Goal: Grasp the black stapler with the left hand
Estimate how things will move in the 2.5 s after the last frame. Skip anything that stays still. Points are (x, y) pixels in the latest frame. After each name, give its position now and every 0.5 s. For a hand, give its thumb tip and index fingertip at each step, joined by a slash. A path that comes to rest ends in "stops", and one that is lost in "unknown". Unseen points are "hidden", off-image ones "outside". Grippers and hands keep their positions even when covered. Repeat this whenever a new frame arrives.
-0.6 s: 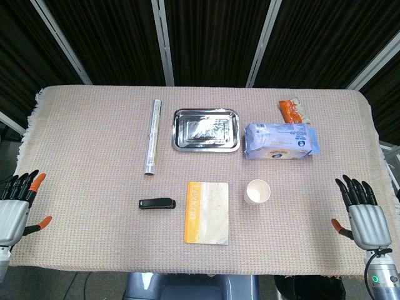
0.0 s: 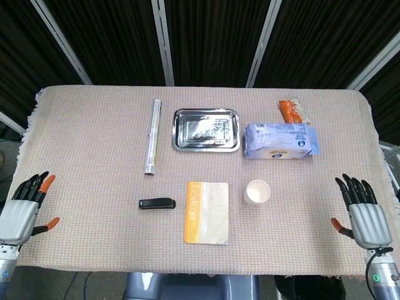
black stapler: (157, 203) (157, 203) (157, 203) (157, 206) (180, 203) (198, 204)
left robot hand: (59, 219)/(54, 176) (106, 211)/(110, 173) (151, 212)/(160, 182) (152, 213)/(157, 201) (175, 210)/(179, 198) (194, 211)/(204, 190)
right robot hand: (332, 219)/(336, 178) (329, 221)/(333, 181) (331, 223)/(335, 181) (333, 223)/(338, 181) (336, 222)/(343, 180) (341, 222)/(349, 179)

